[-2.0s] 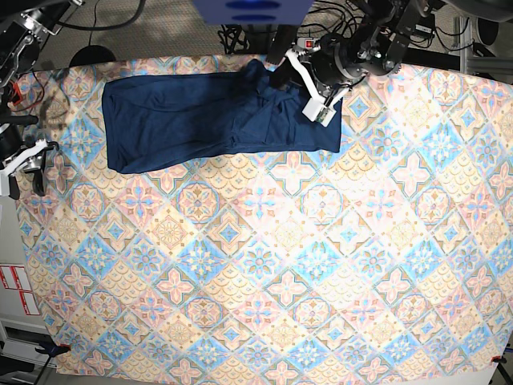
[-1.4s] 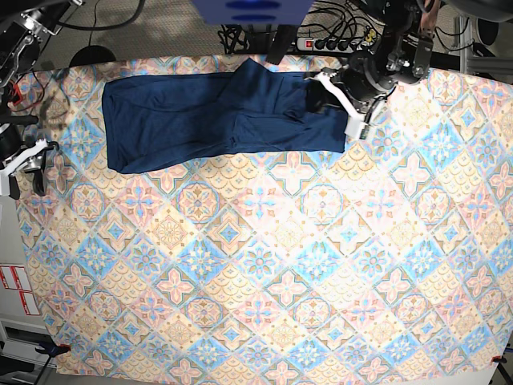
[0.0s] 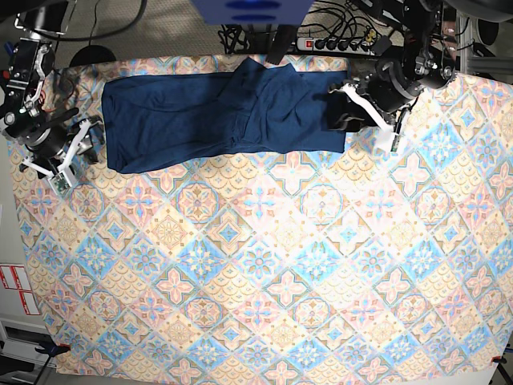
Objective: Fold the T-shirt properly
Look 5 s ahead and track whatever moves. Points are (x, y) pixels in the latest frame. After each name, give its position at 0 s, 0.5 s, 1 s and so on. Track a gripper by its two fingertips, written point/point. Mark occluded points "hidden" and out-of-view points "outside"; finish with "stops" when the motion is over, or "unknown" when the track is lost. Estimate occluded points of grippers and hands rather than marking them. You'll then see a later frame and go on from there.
navy blue T-shirt: (222, 116) (222, 116) (222, 116) (223, 116) (226, 116) (227, 116) (228, 115) (222, 121) (199, 137) (191, 145) (206, 141)
robot's left gripper: (342, 126)/(326, 122) (343, 111)/(336, 110) (346, 111)/(334, 109) (346, 111)/(334, 109) (346, 111)/(334, 109) (346, 111)/(334, 110) (346, 111)/(334, 110) (329, 118)/(317, 117) (327, 120)/(316, 119) (338, 123)/(326, 123) (340, 124)/(328, 124)
robot's right gripper: (92, 154)/(72, 164) (104, 113)/(85, 124) (111, 118)/(93, 125) (133, 124)/(116, 130) (154, 115)/(138, 124) (169, 104)/(153, 115) (167, 107)/(162, 110) (157, 133)/(156, 133) (111, 158)/(110, 158) (113, 165)/(111, 167) (164, 162)/(162, 164)

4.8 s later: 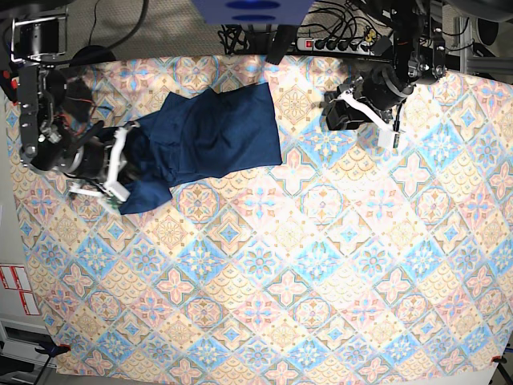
navy blue T-shirt: (198, 144) (218, 137) (227, 139) (233, 136) (233, 135) (233, 135) (236, 133) (236, 131) (236, 131) (237, 130) (240, 128)
robot's left gripper: (339, 124)/(328, 123) (340, 122)/(328, 122) (340, 122)/(328, 122) (340, 122)/(328, 122) (340, 122)/(328, 122) (340, 123)/(328, 123) (340, 122)/(328, 122) (340, 124)/(328, 124) (292, 131)/(280, 126) (262, 131)/(250, 125) (293, 99)/(281, 92)
robot's right gripper: (134, 164)/(133, 166) (196, 146)/(194, 149) (235, 154)/(234, 157) (250, 140)/(243, 153) (162, 169)/(152, 180) (166, 135)/(160, 142) (227, 108)/(223, 118) (235, 120)/(232, 130) (191, 163)/(186, 172) (190, 167)/(185, 176) (182, 174)/(177, 183)

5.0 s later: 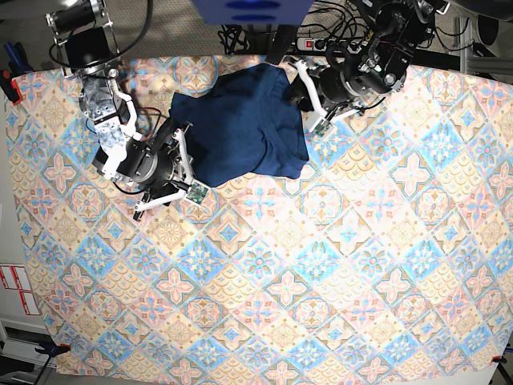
navy blue T-shirt: (240, 128) (240, 128) (240, 128) (237, 134) (236, 139) (237, 140) (238, 140) (239, 139) (239, 138) (229, 137) (222, 137)
robot's left gripper: (293, 99)/(281, 92) (245, 100)/(234, 90) (253, 93)/(242, 84) (267, 103)/(257, 93) (277, 122)/(267, 112) (278, 141)/(267, 131) (262, 106)/(251, 95) (263, 100)/(257, 94) (272, 107)/(272, 107) (271, 144)/(271, 143) (254, 171)/(254, 170)
robot's right gripper: (182, 174)/(177, 183) (202, 185)/(200, 188) (209, 173)/(207, 176) (166, 165)/(165, 167) (157, 147)/(156, 150) (129, 146)/(127, 149) (167, 182)/(165, 185) (199, 174)/(197, 176) (190, 165)/(190, 166) (167, 131)/(167, 131) (159, 129)/(159, 130)

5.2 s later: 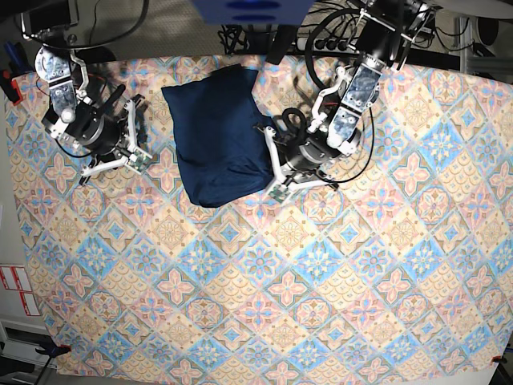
navy blue T-shirt: (222, 137) (225, 138) (225, 138) (226, 137) (190, 146) (161, 155) (156, 158) (152, 162) (144, 166) (123, 178) (121, 181)
robot's left gripper: (268, 170)/(268, 169) (333, 154)/(332, 154) (344, 147)/(344, 147) (340, 147)/(340, 147) (340, 149)/(340, 149) (340, 154)/(339, 154) (340, 155)/(340, 155) (340, 159)/(340, 159) stops
robot's right gripper: (133, 152)/(133, 152) (213, 130)/(213, 130) (264, 139)/(264, 140) (256, 117)/(256, 117) (217, 155)/(217, 155) (181, 173)/(181, 173) (183, 160)/(183, 160) (195, 128)/(195, 128) (190, 117)/(190, 117) (149, 125)/(149, 125) (143, 129)/(143, 129)

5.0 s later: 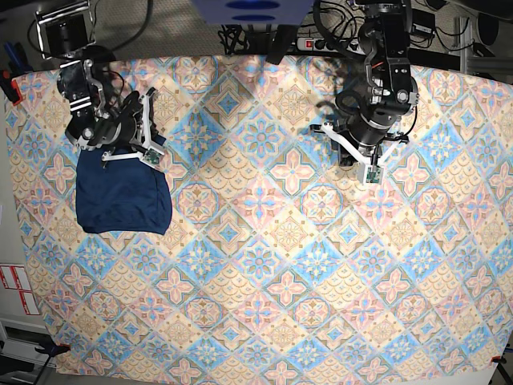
navy blue T-shirt: (121, 181) (115, 191) (112, 195) stops
robot's left gripper: (336, 160)/(336, 159) (336, 153)/(335, 153) (324, 135)/(323, 135) (316, 102)/(316, 102) (314, 50)/(314, 50) (314, 13)/(314, 13) (324, 2)/(324, 1) outside outside outside (313, 10)/(313, 10)
robot's right gripper: (143, 129)/(143, 129) (137, 138)/(137, 138) (108, 134)/(108, 134) (76, 105)/(75, 105) (75, 50)/(75, 50) (93, 7)/(93, 7) outside outside outside outside outside

